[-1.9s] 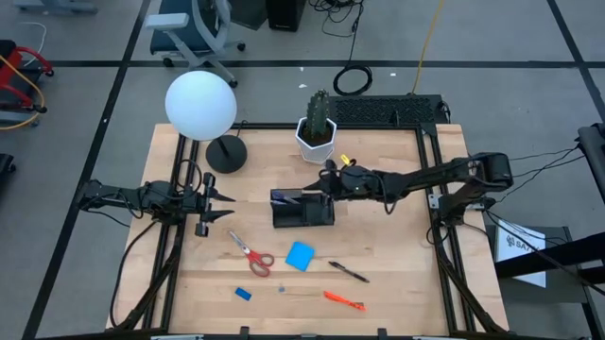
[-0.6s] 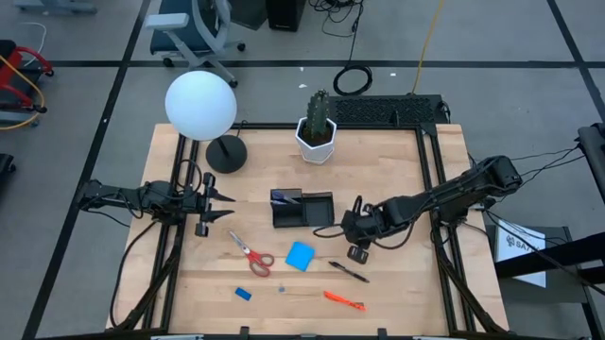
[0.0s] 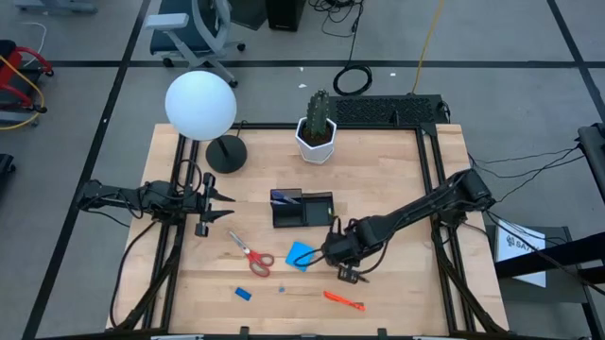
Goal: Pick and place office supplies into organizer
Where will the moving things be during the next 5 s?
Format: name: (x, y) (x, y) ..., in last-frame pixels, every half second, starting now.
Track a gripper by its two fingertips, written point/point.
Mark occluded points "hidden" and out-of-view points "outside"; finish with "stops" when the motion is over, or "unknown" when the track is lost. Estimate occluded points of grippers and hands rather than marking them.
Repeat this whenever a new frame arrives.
black pen: (349, 272) (349, 272) (349, 272) (348, 272) (343, 272) (338, 271) (336, 271) (336, 272) (336, 272) hidden hidden
robot's right gripper: (346, 258)/(347, 255) (341, 272)/(343, 263) (341, 272)/(343, 265) (342, 270)/(343, 268) (339, 267)/(339, 266) (327, 259)/(327, 259) (327, 269)/(328, 266) (331, 275)/(332, 267) (345, 269)/(345, 263) (345, 261)/(345, 259) (344, 260)/(345, 259)

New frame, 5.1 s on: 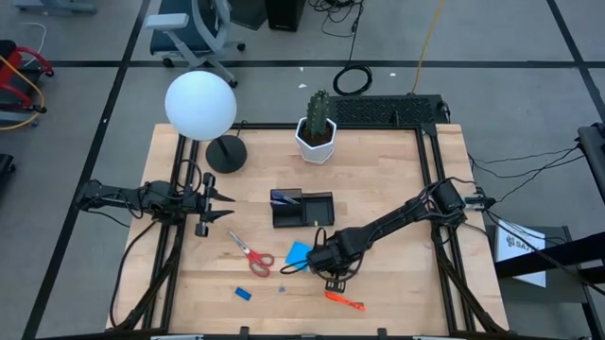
black pen: hidden hidden (299, 250) (292, 238) (285, 225) (286, 214) (295, 198) (296, 192) (293, 194) stops
robot's right gripper: (344, 259)/(344, 258) (337, 254)/(337, 253) (315, 253)/(315, 252) (294, 245)/(294, 244) (277, 226)/(277, 225) (278, 213)/(278, 212) (297, 188)/(297, 187) (295, 186)/(295, 185) stops

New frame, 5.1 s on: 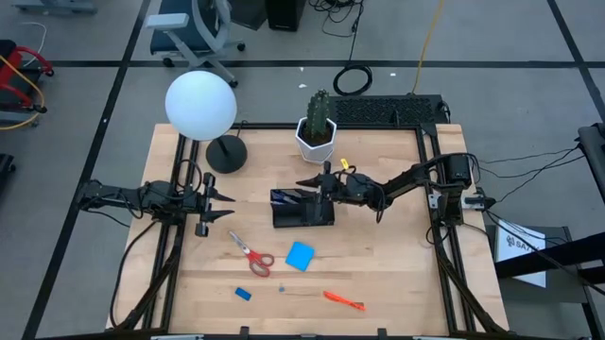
robot's right gripper: (294, 187)/(296, 182) (296, 194)/(297, 188) (314, 221)/(315, 215) (329, 243)/(330, 237) (336, 269)/(338, 264) (346, 282)/(348, 276) (343, 295)/(344, 289) (340, 304)/(342, 298) (340, 306)/(341, 300) (342, 305)/(343, 299) (344, 302)/(344, 300)

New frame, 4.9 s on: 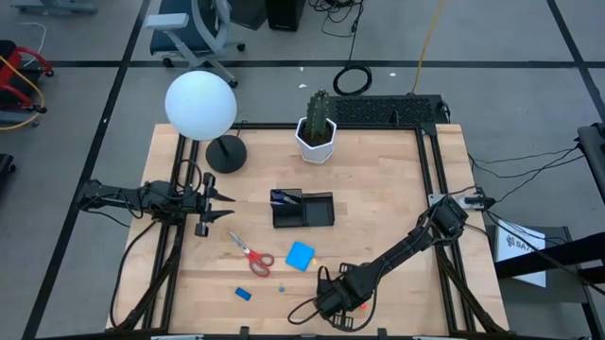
orange pen: (345, 301) (345, 299) hidden (309, 276) (297, 252) (294, 205) (296, 194) (297, 184) (296, 182) (296, 183) (294, 186)
robot's right gripper: (343, 302)/(343, 301) (343, 297)/(343, 296) (330, 279)/(330, 277) (303, 272)/(303, 270) (290, 253)/(289, 251) (294, 205)/(294, 203) (294, 183)/(295, 182) (295, 181)/(295, 179) stops

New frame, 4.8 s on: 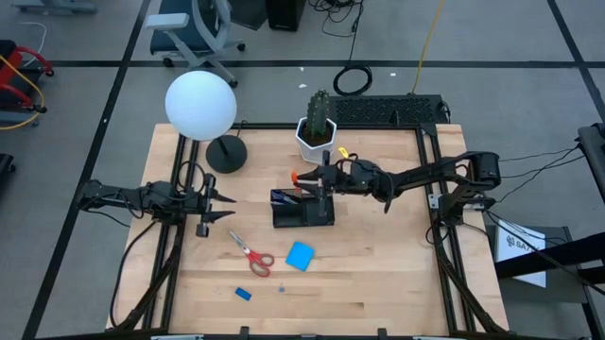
orange pen: (296, 183) (291, 191) (287, 197) stops
robot's left gripper: (236, 203)/(235, 211) (235, 199)/(234, 208) (230, 189)/(229, 197) (223, 187)/(221, 195) (244, 195)/(242, 203) (260, 227)/(258, 236) (268, 239)/(265, 248) (270, 252)/(267, 261) (257, 269)/(254, 278) (258, 266)/(255, 274) (262, 266)/(261, 271)
robot's right gripper: (294, 180)/(294, 176) (292, 179)/(293, 172) (292, 184)/(292, 175) (297, 199)/(297, 190) (300, 209)/(299, 200) (303, 215)/(302, 206) (303, 220)/(302, 211) stops

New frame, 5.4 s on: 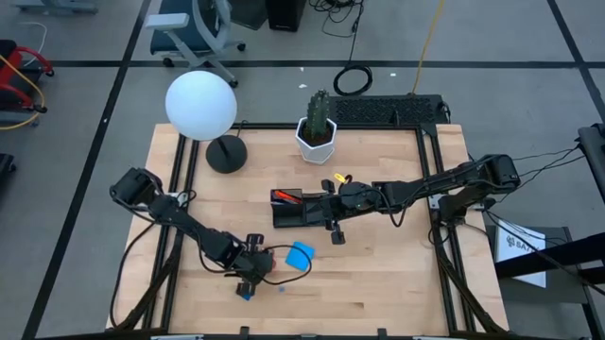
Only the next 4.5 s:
red-handled scissors: (254, 256) (258, 255) (262, 248) (267, 226) (275, 201) (270, 185) (277, 184) (283, 183) (289, 181) (299, 186)
robot's left gripper: (262, 268)/(262, 269) (270, 270)/(270, 270) (272, 264)/(272, 264) (276, 234)/(276, 234) (278, 206)/(278, 206) (272, 189)/(272, 189) (273, 188)/(273, 188) (282, 187)/(282, 187) (292, 186)/(292, 186) (302, 189)/(302, 189)
robot's right gripper: (306, 221)/(304, 212) (306, 221)/(304, 212) (304, 220)/(303, 211) (305, 210)/(305, 201) stops

